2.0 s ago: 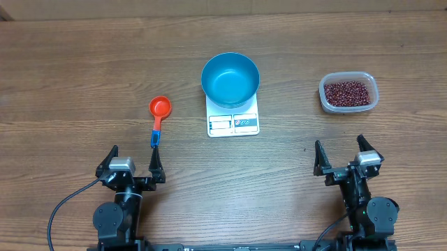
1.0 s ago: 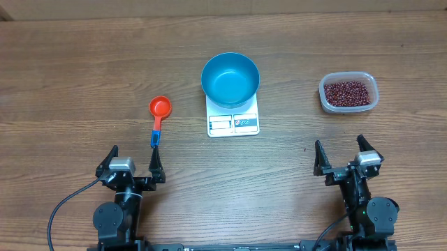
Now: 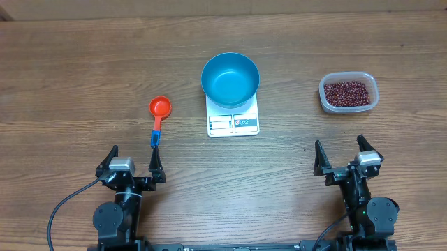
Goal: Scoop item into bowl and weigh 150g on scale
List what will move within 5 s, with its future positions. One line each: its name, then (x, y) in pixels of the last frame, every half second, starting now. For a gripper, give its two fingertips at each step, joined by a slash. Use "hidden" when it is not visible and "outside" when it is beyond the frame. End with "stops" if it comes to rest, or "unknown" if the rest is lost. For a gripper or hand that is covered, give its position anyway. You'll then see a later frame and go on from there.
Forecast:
robot's left gripper: (118, 147)/(155, 146) (118, 147)/(155, 146) (118, 147)/(155, 146) (118, 147)/(155, 146) (118, 147)/(155, 146) (119, 148)/(155, 147) (109, 147)/(150, 147) (105, 128)/(146, 128) (107, 101)/(146, 100) (119, 102)/(153, 101) (127, 110)/(158, 108)

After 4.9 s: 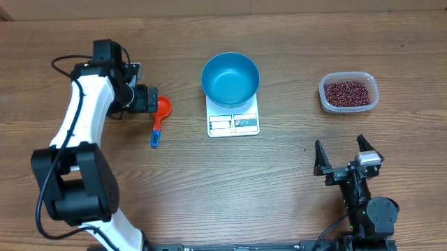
red scoop with blue handle: (159, 119) (159, 119) (159, 119) (159, 119) (159, 119) (159, 120) (159, 121) (158, 121) (155, 122) (153, 122) (152, 125)
robot's left gripper: (126, 109)/(157, 108) (129, 107)/(159, 106) (128, 105)/(159, 103) (128, 102)/(159, 101) (129, 109)/(159, 108) (131, 112)/(160, 111) (131, 114)/(161, 113) (137, 113)/(155, 113) (141, 113)/(151, 113) (146, 112)/(147, 112) (147, 115)/(147, 115)

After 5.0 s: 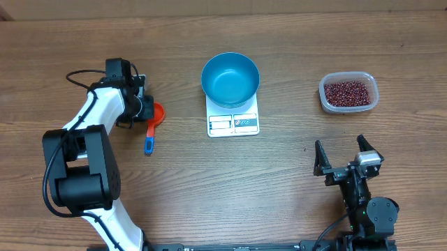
red scoop with blue handle: (152, 125) (147, 104) (149, 93) (154, 101) (195, 96) (216, 94) (223, 93) (224, 92) (225, 89) (233, 83) (243, 83)
robot's left gripper: (147, 115)/(147, 115) (138, 94)/(138, 94) (136, 94)/(136, 94) (141, 105)/(141, 105) (175, 93)/(175, 93) (196, 90)/(196, 90) (199, 92)/(199, 91) (200, 91)/(200, 91) (201, 89)/(201, 89) (209, 84)/(209, 84) (224, 90)/(224, 90)
robot's right gripper: (318, 142)/(357, 136) (318, 142)/(357, 136) (318, 142)/(357, 136) (318, 142)/(357, 136) (318, 142)/(357, 136) (318, 142)/(357, 136) (308, 147)/(344, 133) (320, 137)/(354, 127) (303, 99)/(326, 87) (286, 90)/(290, 90) (263, 89)/(269, 92)

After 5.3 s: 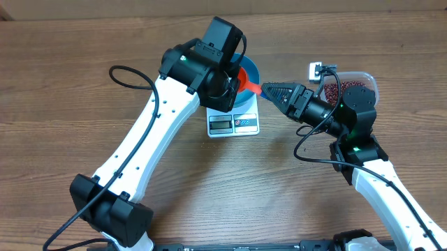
red scoop with blue handle: (249, 85) (252, 86) (254, 86) (256, 86) (256, 86) (258, 88) (264, 95) (289, 104) (324, 112) (334, 115) (333, 114)
robot's left gripper: (232, 92)/(232, 92) (234, 93)/(234, 93) (236, 94)/(236, 94) (237, 95)/(238, 94) (237, 95)/(237, 94) (231, 113)/(240, 75) (209, 103)/(230, 67) (185, 92)/(219, 67) (190, 82)/(191, 82) (221, 91)/(221, 91) (237, 108)/(237, 108)
robot's right gripper: (264, 88)/(269, 91) (265, 87)/(269, 90) (266, 87)/(268, 90) (266, 87)/(268, 90) (267, 88)/(267, 88) (267, 90)/(267, 90) (271, 94)/(271, 94) (301, 106)/(301, 106) (329, 112)/(329, 112) (336, 112)/(336, 112) (335, 110)/(335, 110)

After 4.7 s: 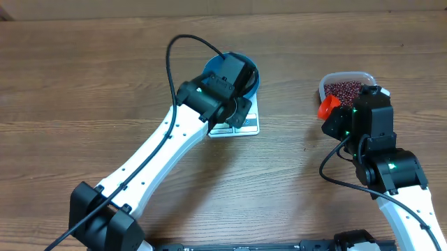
robot's left gripper: (232, 107)/(232, 107) (238, 110)/(239, 110) (237, 117)/(237, 117) (238, 122)/(238, 122) stops

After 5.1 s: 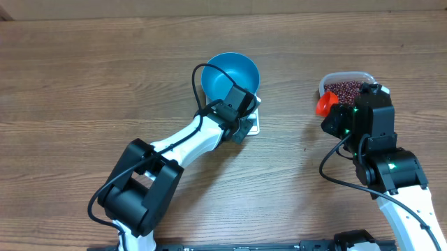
red scoop with blue handle: (333, 112) (333, 111) (333, 111) (333, 111) (333, 111) (333, 111) (333, 111) (337, 102) (340, 96) hidden (375, 81)
robot's left gripper: (237, 123)/(237, 123) (227, 108)/(241, 118) (195, 110)/(227, 130) (182, 106)/(218, 127) (182, 106)/(218, 127) (185, 106)/(221, 125) stops
robot's right gripper: (334, 109)/(334, 109) (334, 108)/(334, 108) (334, 108)/(334, 108) (334, 108)/(334, 108) (334, 108)/(334, 108) (334, 108)/(334, 108) (334, 108)/(334, 108) (332, 107)/(332, 107) (359, 85)/(359, 85) (377, 78)/(377, 78) (368, 83)/(368, 83)

